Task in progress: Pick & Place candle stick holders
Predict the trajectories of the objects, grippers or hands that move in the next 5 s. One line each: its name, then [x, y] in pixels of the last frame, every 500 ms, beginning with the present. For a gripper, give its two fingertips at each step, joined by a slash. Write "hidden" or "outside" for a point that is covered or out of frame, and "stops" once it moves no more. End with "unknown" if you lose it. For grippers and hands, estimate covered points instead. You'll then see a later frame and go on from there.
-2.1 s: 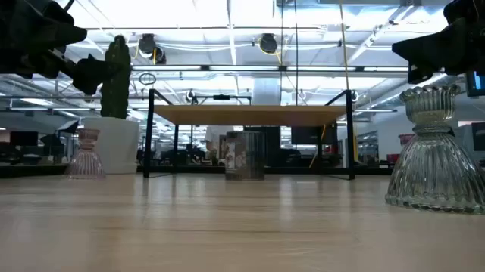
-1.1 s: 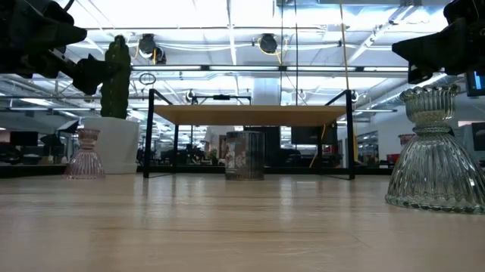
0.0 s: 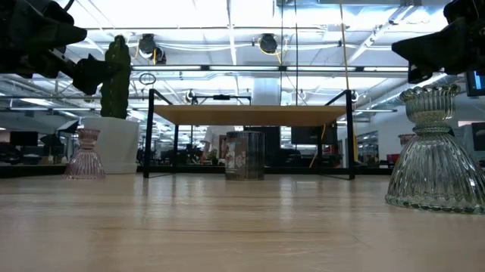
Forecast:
robot's left gripper: [122, 66]/[85, 35] [123, 65]/[85, 35] [123, 61]/[85, 38] [121, 19]/outside [125, 25]/outside [41, 8]/outside outside outside outside outside outside
robot's right gripper: [393, 52]/[393, 52] [392, 31]/[392, 31] [393, 19]/[393, 19] stops

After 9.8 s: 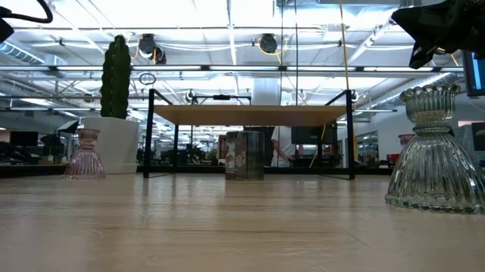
robot's left gripper: outside outside outside outside outside outside outside outside outside [87, 79]/[101, 46] [148, 71]/[157, 51]

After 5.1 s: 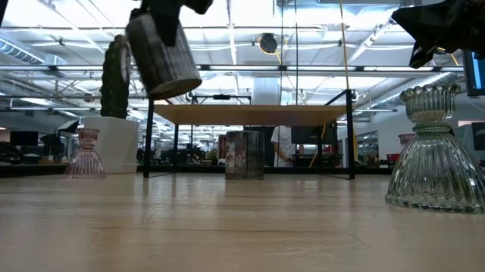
ribbed glass candle holder with tag: [163, 56] [192, 48] [219, 43] [236, 39] [235, 38] [235, 37] [235, 37] [235, 37] [230, 38] stops
robot's left gripper: [156, 66]/[167, 48] [190, 48]/[208, 33] [217, 49]/[237, 32] [227, 47]/[247, 29] [227, 44]/[247, 25] [226, 44]/[245, 25] [226, 44]/[246, 25] [229, 43]/[248, 23] [222, 45]/[241, 27] stops
robot's right gripper: [390, 21]/[390, 21] [391, 21]/[391, 21] [395, 3]/[395, 3] outside/[375, 6] outside/[317, 3] [274, 3]/[283, 10] [264, 18]/[273, 24] [256, 17]/[263, 27] [238, 33]/[244, 40] [242, 39]/[247, 46] [244, 37]/[248, 43]

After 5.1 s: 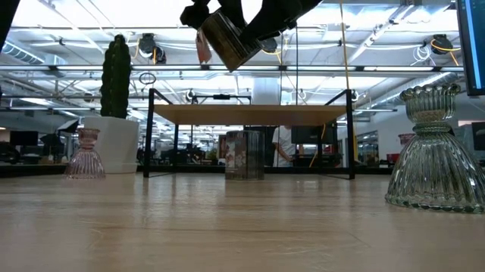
ribbed glass candle holder with tag: [230, 40] [230, 39] [231, 39] [232, 38] [240, 33] [241, 34] [242, 35] [244, 39] [246, 40] [251, 44] [265, 52]
robot's left gripper: [224, 45]/[242, 27] [224, 45]/[242, 26] [226, 43]/[244, 25] [225, 44]/[244, 25] [232, 40]/[251, 18] [232, 40]/[251, 18] [232, 41]/[252, 18] [226, 39]/[244, 16] [207, 24]/[223, 3] [180, 13]/outside [164, 22]/[187, 10]
robot's right gripper: [244, 37]/[247, 42] [242, 35]/[246, 40] [240, 32]/[246, 39] [238, 29]/[243, 35] [238, 30]/[244, 36] [242, 37]/[247, 41] [242, 37]/[247, 41] [243, 40]/[249, 42] [245, 44]/[253, 47] [246, 46]/[262, 49] [259, 61]/[277, 61]

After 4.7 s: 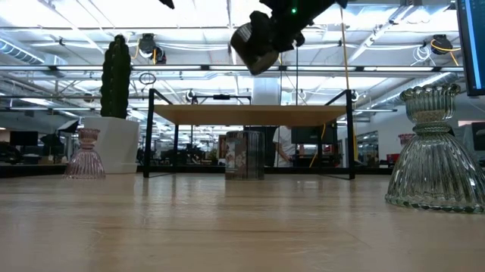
ribbed glass candle holder with tag: [255, 48] [272, 56] [283, 63] [289, 71] [294, 78] [292, 81] [292, 88] [293, 89] [294, 89] [297, 89] [300, 90]
robot's left gripper: [174, 10]/outside [159, 29]/[183, 15] [158, 38]/[180, 14] stops
robot's right gripper: [250, 51]/[266, 54] [264, 63]/[282, 64] [283, 68]/[302, 79] [280, 74]/[301, 82] [282, 75]/[306, 83] [282, 83]/[307, 89] [280, 88]/[308, 92] [279, 88]/[307, 93] [281, 86]/[308, 89] [284, 87]/[311, 87] [286, 89]/[312, 88]

